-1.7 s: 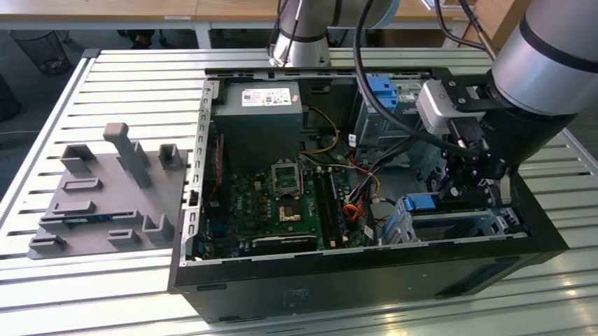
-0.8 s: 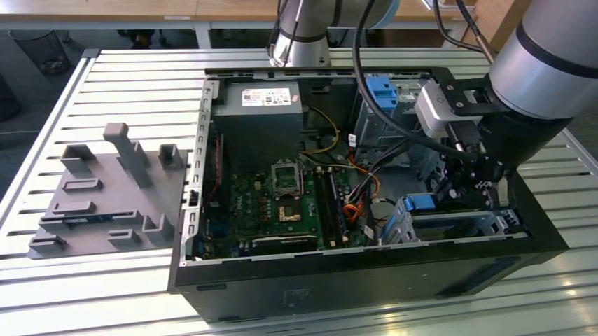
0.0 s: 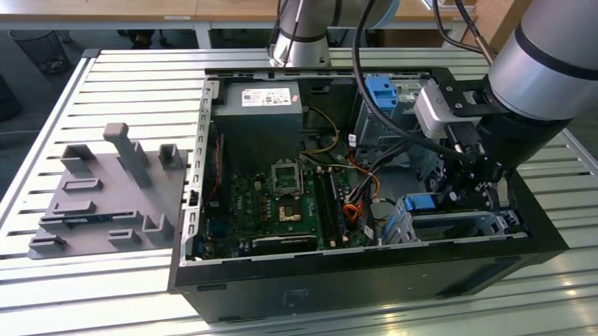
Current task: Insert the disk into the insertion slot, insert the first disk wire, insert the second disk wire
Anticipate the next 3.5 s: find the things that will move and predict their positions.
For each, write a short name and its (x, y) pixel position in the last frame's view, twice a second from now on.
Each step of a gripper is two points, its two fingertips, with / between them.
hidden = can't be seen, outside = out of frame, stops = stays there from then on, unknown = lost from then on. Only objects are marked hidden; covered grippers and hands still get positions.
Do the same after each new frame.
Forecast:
gripper: (444, 194)/(446, 198) (443, 189)/(448, 202) (444, 188)/(449, 200) (445, 186)/(450, 199) (446, 184)/(452, 197) (448, 182)/(453, 195) (451, 187)/(452, 188) (452, 186)/(452, 186)

